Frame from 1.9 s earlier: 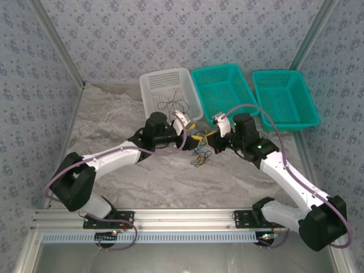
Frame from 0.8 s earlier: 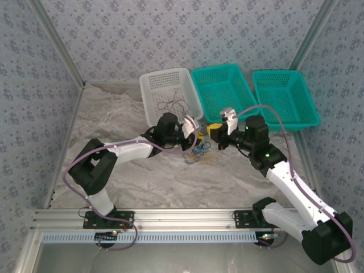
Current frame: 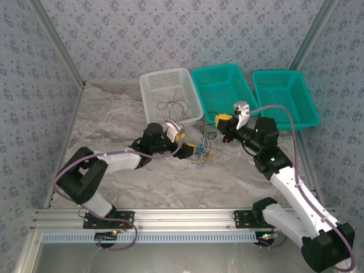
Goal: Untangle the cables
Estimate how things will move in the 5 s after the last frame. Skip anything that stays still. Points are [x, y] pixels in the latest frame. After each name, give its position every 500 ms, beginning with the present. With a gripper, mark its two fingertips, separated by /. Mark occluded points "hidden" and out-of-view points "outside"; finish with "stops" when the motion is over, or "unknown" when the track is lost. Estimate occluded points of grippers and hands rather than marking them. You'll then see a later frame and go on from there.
black cable: [208, 129] [201, 129] [205, 124] [214, 113] [227, 108] [265, 111] [249, 116] [224, 116] [203, 104] [182, 90] [180, 96]
yellow cable: [209, 155] [207, 155] [210, 155] [207, 154] [204, 153] [200, 154] stops
blue cable: [202, 151] [198, 147] [204, 144] [209, 141] [204, 140] [195, 142] stops
black cable: [197, 155] [194, 148] [197, 146] [199, 138] [193, 137] [186, 138] stops
yellow cable: [200, 155] [196, 151] [199, 150] [198, 148] [195, 148] [187, 151] stops
robot's left gripper: [185, 136]/[196, 147] [193, 116]/[204, 130] [202, 125]/[206, 129] [199, 141]/[203, 143] [193, 144]/[193, 144] [179, 147]/[179, 147] [177, 140]/[185, 143] [168, 138]/[182, 143] [161, 137]/[176, 141] [162, 139]/[177, 143] [166, 137]/[182, 137]
robot's right gripper: [216, 118]/[216, 117] [207, 124]/[207, 123] [211, 118]/[211, 118] [225, 103]/[226, 102] [239, 100]/[239, 100] [288, 109]/[288, 109] [258, 111]/[258, 112] [232, 107]/[232, 108] [203, 97]/[203, 97] [187, 75]/[188, 75] [188, 99]/[206, 99]

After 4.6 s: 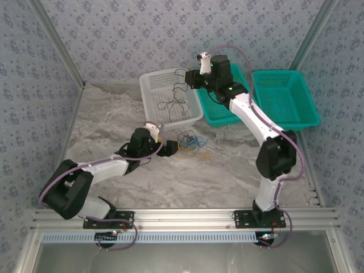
black cable: [180, 88] [180, 97] stops
yellow cable: [200, 154] [200, 154] [200, 154] [200, 154] [200, 154] [200, 154] [200, 154] [200, 154] [201, 151] [204, 147] [205, 144]
robot's left gripper: [162, 140]/[177, 143] [166, 138]/[182, 137] [166, 140]/[183, 137] [167, 143]/[184, 140] [168, 141]/[185, 138] [167, 143]/[184, 140] [168, 143]/[185, 139] [171, 143]/[187, 140] [184, 135]/[198, 142] [193, 129]/[205, 140] [206, 127]/[217, 142]
robot's right gripper: [185, 75]/[188, 75] [191, 102]/[210, 101] [212, 127]/[232, 130] [212, 148]/[229, 153] [208, 152]/[217, 155] [205, 150]/[211, 152] [205, 152]/[210, 153] [208, 153]/[208, 153] [210, 145]/[210, 145] [213, 136]/[213, 136] [212, 130]/[212, 130]

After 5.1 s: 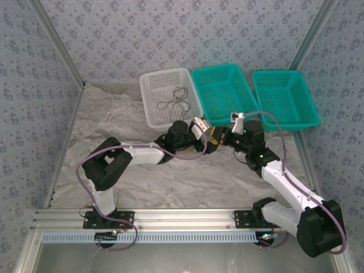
yellow cable: [205, 144] [206, 142] [212, 138] [219, 134] [233, 130] [247, 126] [260, 124] [272, 121] [269, 122] [263, 119] [260, 115]
blue cable: hidden [195, 144] hidden hidden hidden [185, 143] [182, 142] [178, 142] [175, 143] stops
black cable: hidden hidden hidden hidden hidden [177, 140] [175, 140] [171, 140] [166, 139] [162, 139] [162, 140]
yellow cable: [186, 151] [186, 151] hidden hidden hidden [193, 146] [190, 146] [186, 145] [184, 144] stops
robot's left gripper: [209, 126]/[219, 141] [216, 129]/[221, 135] [208, 142]/[211, 145] [202, 146]/[205, 149] [198, 148]/[200, 150] [186, 148]/[190, 151] [181, 146]/[188, 150] [173, 145]/[184, 150] [165, 144]/[180, 149] [164, 148]/[180, 153] [172, 140]/[187, 149]
robot's right gripper: [211, 130]/[212, 130] [214, 126]/[215, 126] [227, 115]/[228, 115] [236, 108]/[237, 108] [243, 105]/[243, 105] [291, 103]/[291, 103] [311, 100]/[311, 100] [340, 100]/[341, 100] outside [325, 77]/[326, 78] [303, 72]/[304, 72]

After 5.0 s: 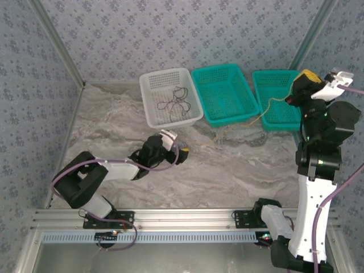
yellow cable: [260, 115] [257, 114] [260, 109] [281, 110] [293, 106] [278, 87] [263, 74] [235, 74] [223, 96] [220, 99] [220, 100]
blue cable: [173, 144] [167, 146] hidden hidden hidden hidden [166, 149] [167, 150] [167, 151] [168, 151] [171, 151]
yellow cable: [183, 144] [179, 143] [171, 141] hidden hidden hidden hidden hidden hidden hidden hidden
robot's left gripper: [172, 140]/[186, 149] [162, 145]/[176, 150] [147, 144]/[163, 146] [132, 145]/[148, 140] [153, 145]/[169, 144] [171, 139]/[187, 145] [160, 139]/[176, 144] [151, 139]/[169, 142] [137, 143]/[154, 138] [143, 146]/[161, 142] [154, 147]/[164, 145]
robot's right gripper: [303, 72]/[304, 72] [328, 72]/[329, 72] [347, 63]/[348, 63] outside [348, 40]/[348, 41] [314, 2]/[315, 2] outside [252, 22]/[253, 22] [223, 76]/[242, 73] [244, 91]/[266, 96] [231, 122]/[249, 128]

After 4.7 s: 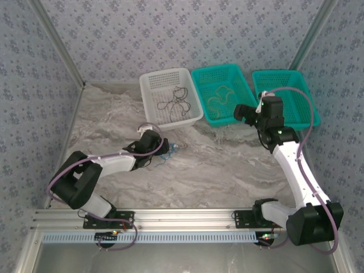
blue cable: [168, 151] [173, 151] [187, 154] [195, 158] stops
black cable: [162, 146] hidden hidden [189, 152] [189, 152] [189, 152] [189, 152] [188, 152] stops
robot's left gripper: [147, 146]/[164, 142] [160, 146]/[167, 146] [180, 149]/[186, 150] [185, 150]/[191, 151] [185, 151]/[190, 152] [185, 151]/[190, 152] [184, 150]/[193, 152] [184, 141]/[199, 142] [186, 142]/[199, 136] [196, 136]/[210, 132] [192, 145]/[206, 139]
robot's right gripper: [239, 108]/[260, 114] [228, 125]/[246, 130] [214, 139]/[231, 144] [205, 149]/[219, 155] [202, 148]/[210, 151] [203, 151]/[207, 152] [205, 151]/[205, 151] [203, 148]/[204, 148] [204, 146]/[204, 146] [206, 146]/[206, 146] [211, 147]/[211, 147]

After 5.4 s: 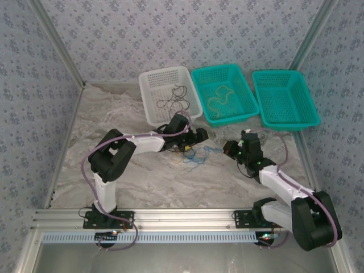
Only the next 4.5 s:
blue cable: [200, 156] [205, 156] [208, 155] [212, 154] [216, 146] [216, 145] [210, 143] [199, 144] [193, 144] [192, 143]
black cable: [185, 152] [187, 152] [187, 152] [188, 152] [189, 153] [189, 153] [188, 148] [183, 146] [182, 144] [182, 143]
robot's left gripper: [192, 146]/[207, 138] [193, 146]/[207, 138] [193, 146]/[207, 138] [199, 144]/[213, 143] [211, 140]/[223, 151] [215, 143]/[220, 147] [218, 134]/[218, 134] [210, 125]/[210, 125] [209, 123]/[209, 123] [207, 121]/[207, 121]
robot's right gripper: [225, 145]/[225, 146] [241, 149]/[242, 150] [262, 153]/[262, 153] [246, 144]/[246, 144] [245, 131]/[246, 132] [243, 129]/[244, 129] [237, 130]/[237, 130] [217, 128]/[228, 132] [198, 139]/[210, 137] [200, 134]/[205, 134]

